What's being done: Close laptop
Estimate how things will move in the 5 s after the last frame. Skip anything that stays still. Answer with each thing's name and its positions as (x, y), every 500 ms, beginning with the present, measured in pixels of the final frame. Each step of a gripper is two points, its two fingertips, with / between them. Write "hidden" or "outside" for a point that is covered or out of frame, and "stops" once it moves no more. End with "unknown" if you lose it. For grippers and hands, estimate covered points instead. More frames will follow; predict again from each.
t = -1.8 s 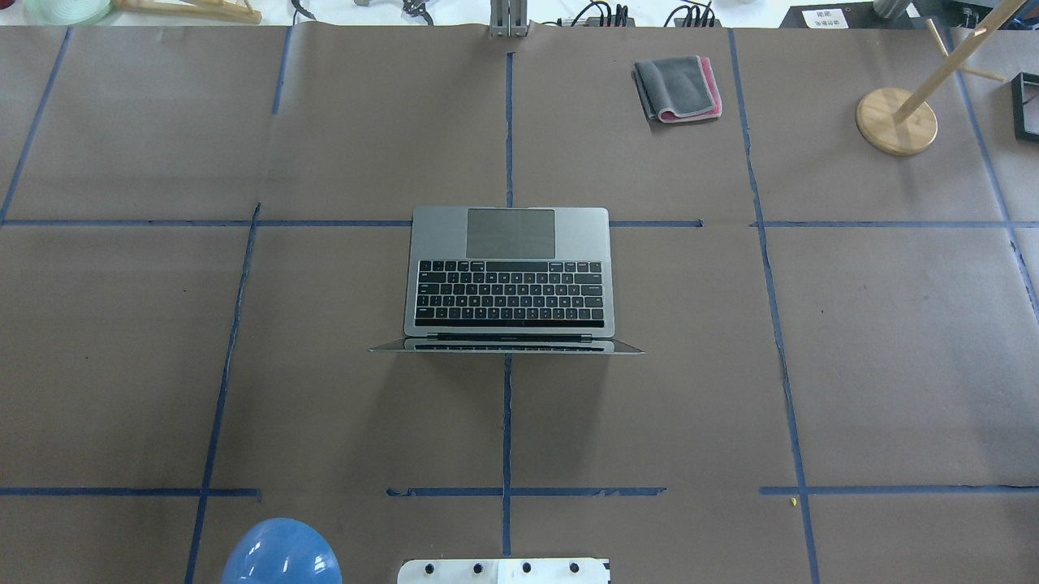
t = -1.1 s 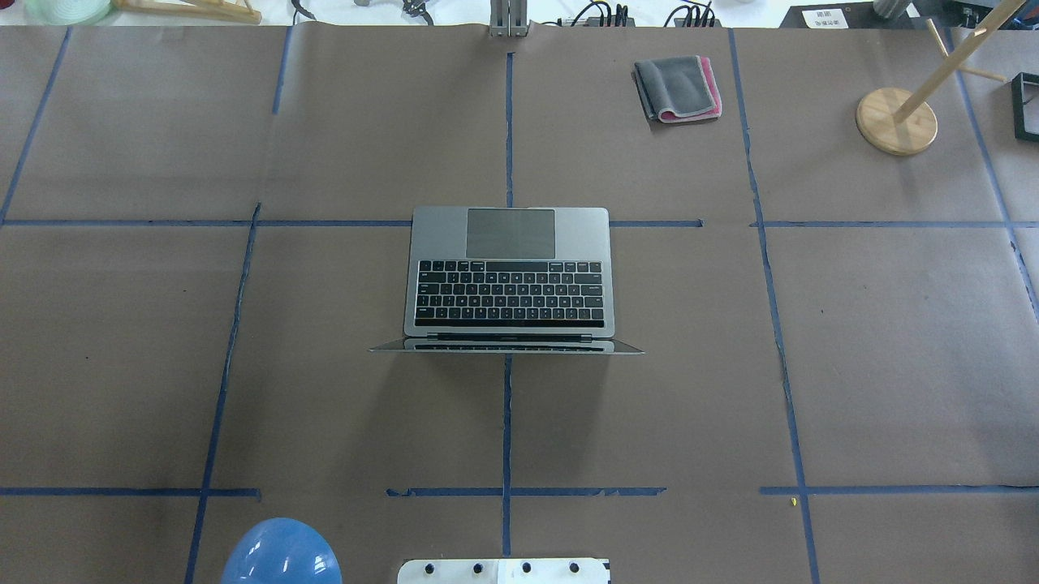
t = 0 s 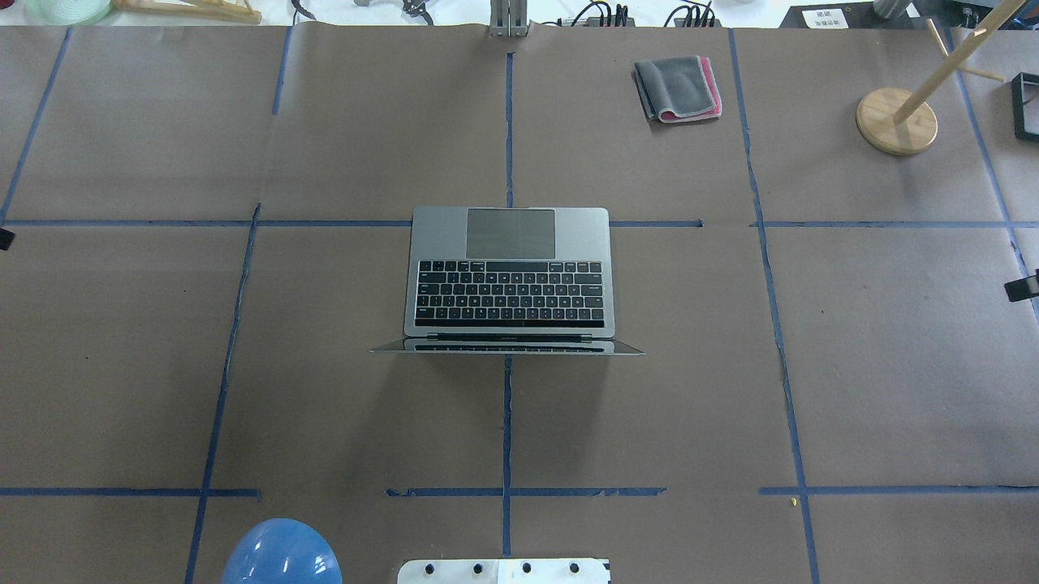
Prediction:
robot's left gripper: outside/(10, 242) (110, 289)/(159, 300) (192, 333)/(237, 342) (277, 382)/(317, 391) (385, 417)/(386, 418) (403, 406)/(404, 406) (405, 401)/(406, 401) (407, 394)/(407, 394) (398, 351)/(398, 351) (398, 307)/(398, 307) (408, 275)/(408, 275)
robot's right gripper: (1006, 294)/outside (876, 333)/(919, 334) (757, 395)/(799, 394) (695, 439)/(721, 437) (645, 431)/(645, 431) (601, 417)/(601, 417) (606, 394)/(606, 394) (612, 368)/(612, 368) (592, 339)/(592, 339) (601, 313)/(601, 313) (595, 266)/(595, 266)

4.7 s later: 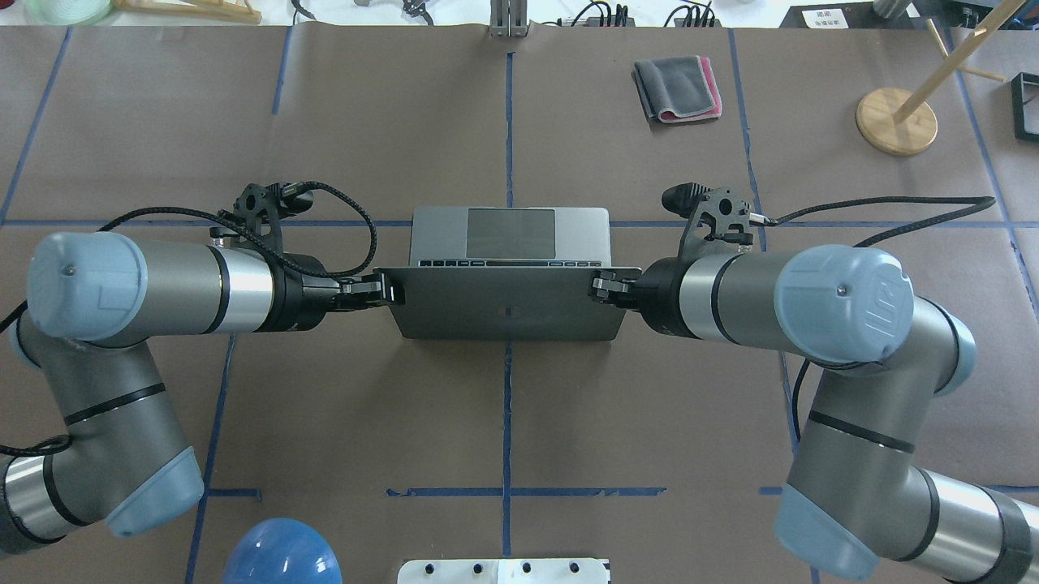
robot's left gripper: (402, 296)/(402, 296) (410, 261)/(411, 261) (421, 245)/(422, 245) (419, 251)/(420, 251) (346, 254)/(384, 248) (179, 232)/(244, 246) outside/(11, 235) outside outside outside outside
robot's right gripper: (596, 294)/(596, 294) (599, 251)/(599, 251) (590, 239)/(590, 239) (587, 248)/(591, 249) (598, 242)/(642, 250) (708, 246)/(770, 239) (901, 247)/(961, 226) outside outside stops

